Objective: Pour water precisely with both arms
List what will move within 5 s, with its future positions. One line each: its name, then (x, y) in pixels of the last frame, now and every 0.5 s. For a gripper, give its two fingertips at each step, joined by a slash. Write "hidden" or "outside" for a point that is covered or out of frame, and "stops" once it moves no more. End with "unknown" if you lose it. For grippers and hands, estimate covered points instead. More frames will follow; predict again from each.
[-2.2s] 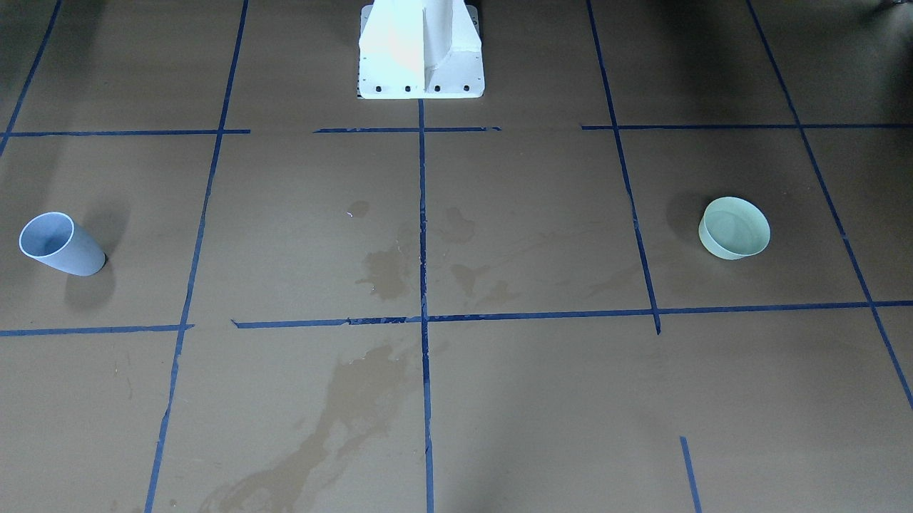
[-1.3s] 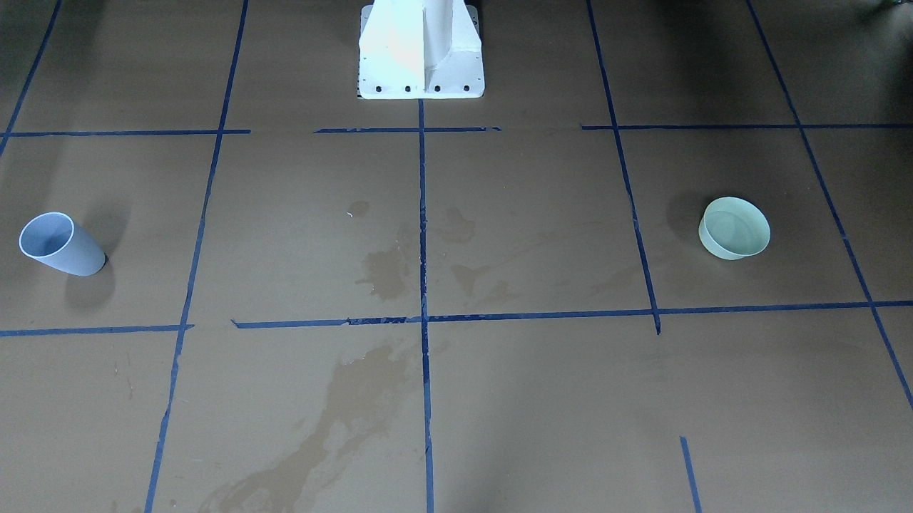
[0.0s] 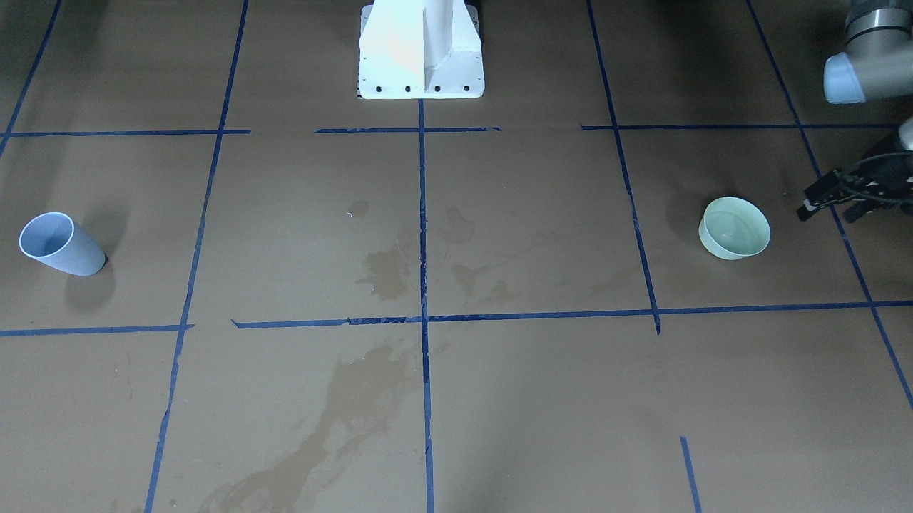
pale green bowl: (735, 228) (735, 228) (732, 227) (725, 224) (631, 225) (537, 227) (464, 229) (436, 234) (427, 235) stops
robot's left gripper: (842, 220)/(798, 219) (777, 227)/(739, 227) (750, 230)/(734, 230) (741, 229)/(739, 229) (708, 232)/(707, 232) (588, 227)/(587, 227) (473, 234)/(471, 234) (454, 235)/(452, 235) (460, 234)/(444, 237) (504, 218)/(456, 225) (595, 202)/(544, 200)

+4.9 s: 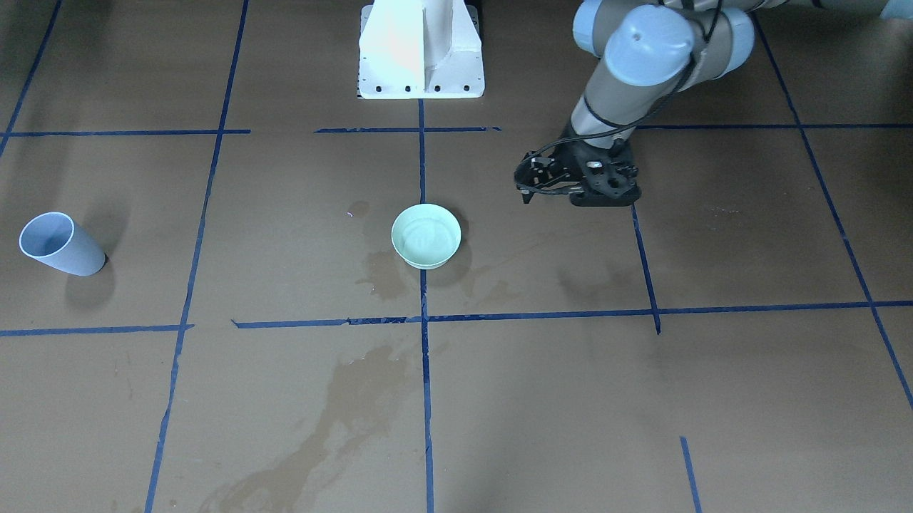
robot's left gripper: (571, 203)/(520, 204) (619, 203)/(568, 200) stops
robot's right gripper: outside outside outside (41, 175)/outside (87, 194)/(30, 200) (98, 207)/(43, 213) (96, 217)/(39, 222) (102, 228)/(45, 232) (111, 235)/(54, 240) (99, 242)/(39, 247) (100, 257)/(41, 261)

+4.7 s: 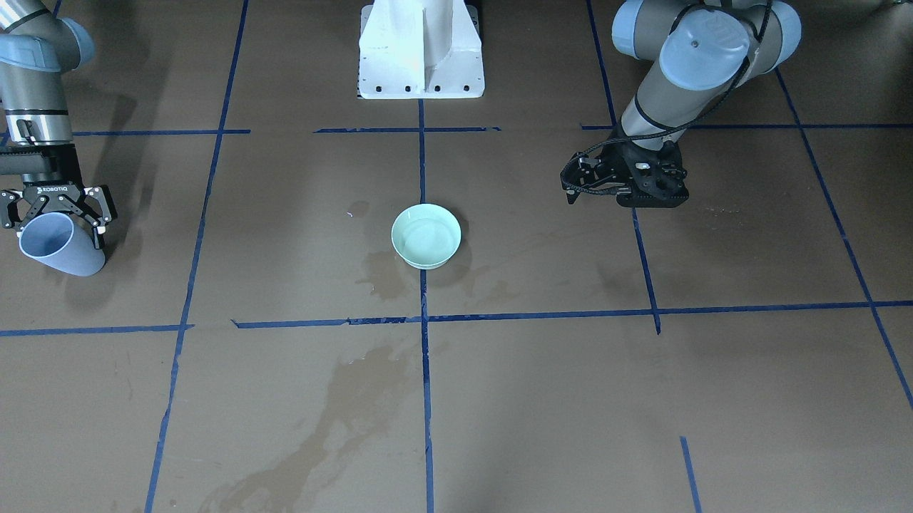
light blue cup: (61, 244) (59, 243) (57, 243) (54, 242) (70, 231) (87, 220) (198, 224) (287, 227) (321, 223) (355, 219) (366, 218)
robot's right gripper: (100, 247)/(41, 251) (99, 260)/(40, 264) (94, 265)/(41, 268) (97, 258)/(46, 263) (109, 245)/(52, 254) (133, 235)/(75, 248) (219, 251)/(164, 264) (333, 237)/(284, 243) (372, 228)/(331, 230) (376, 234)/(343, 233) (368, 235)/(344, 231)

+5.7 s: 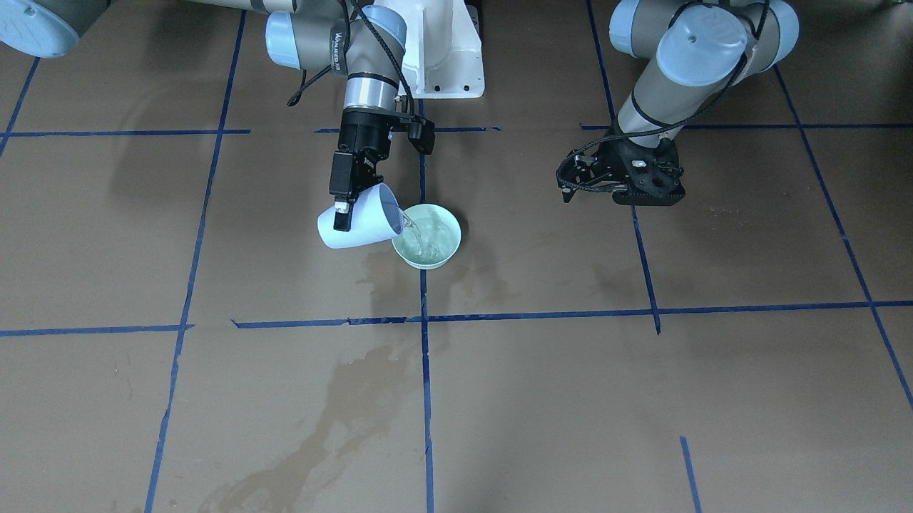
light blue cup: (361, 218) (361, 217) (361, 217) (361, 217) (361, 217) (361, 217) (364, 213) (364, 208) (352, 202) (340, 195) (252, 196)
robot's right gripper: (360, 235)/(343, 230) (359, 235)/(343, 229) (359, 234)/(344, 229) (359, 234)/(344, 229) (359, 234)/(344, 228) (360, 233)/(344, 228) (362, 232)/(345, 226) (375, 227)/(347, 222) (384, 219)/(344, 220) (368, 216)/(320, 219) (294, 210)/(243, 213)

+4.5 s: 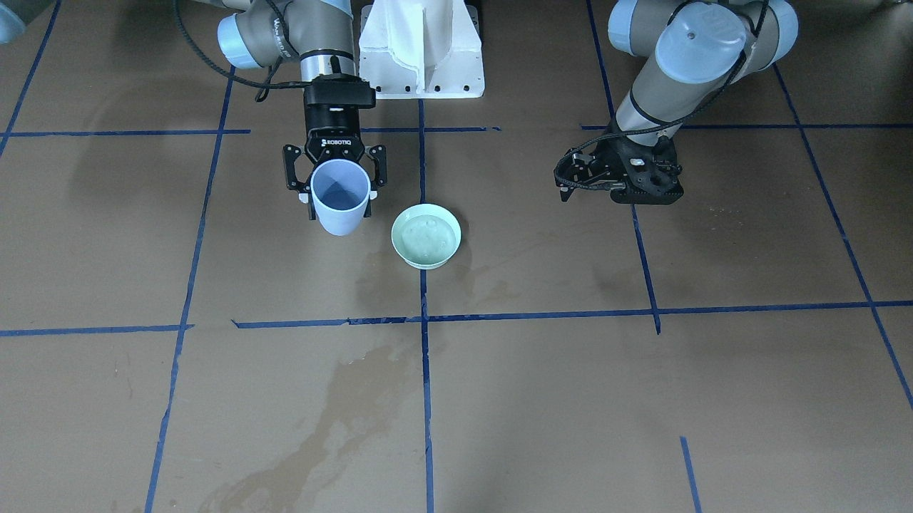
light blue cup: (340, 195) (248, 196) (157, 198) (99, 211) (58, 230) (33, 248) (41, 259) (46, 261) (50, 264) stops
robot's right gripper: (366, 216)/(318, 219) (291, 210)/(239, 212) (192, 212)/(140, 214) (128, 235)/(78, 237) (87, 254)/(35, 254) (66, 266)/(15, 265) (84, 280)/(34, 280) (86, 283)/(36, 282) (87, 281)/(37, 281) stops

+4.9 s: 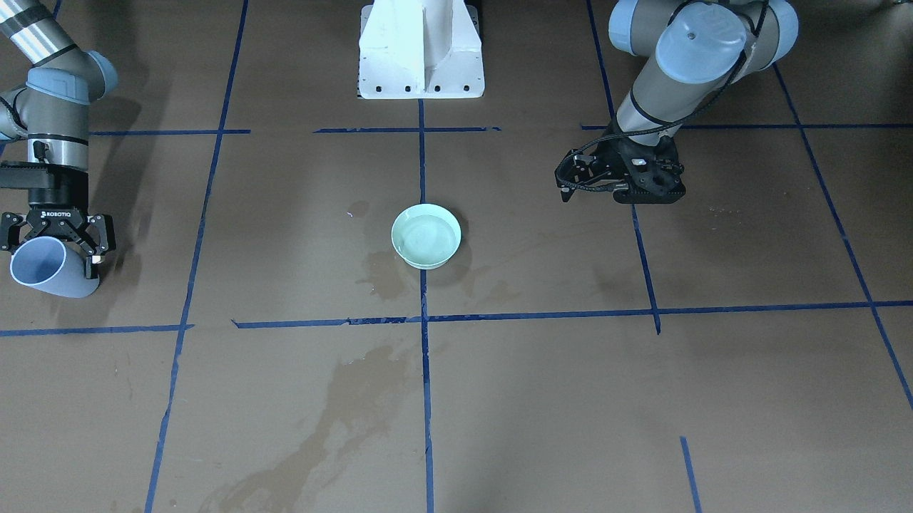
robot's left gripper: (614, 200)/(563, 200) (615, 200)/(565, 200) (616, 200)/(565, 201) (615, 200)/(565, 201) (613, 200)/(563, 200) (613, 200)/(563, 201) (614, 201)/(564, 203) (613, 201)/(563, 202) (610, 200)/(559, 202) (583, 197)/(534, 199) (540, 202)/(492, 205)
robot's right gripper: (92, 278)/(32, 278) (100, 272)/(42, 274) (102, 258)/(47, 262) (81, 237)/(26, 243) (52, 218)/outside (43, 209)/outside (12, 210)/outside outside outside outside outside

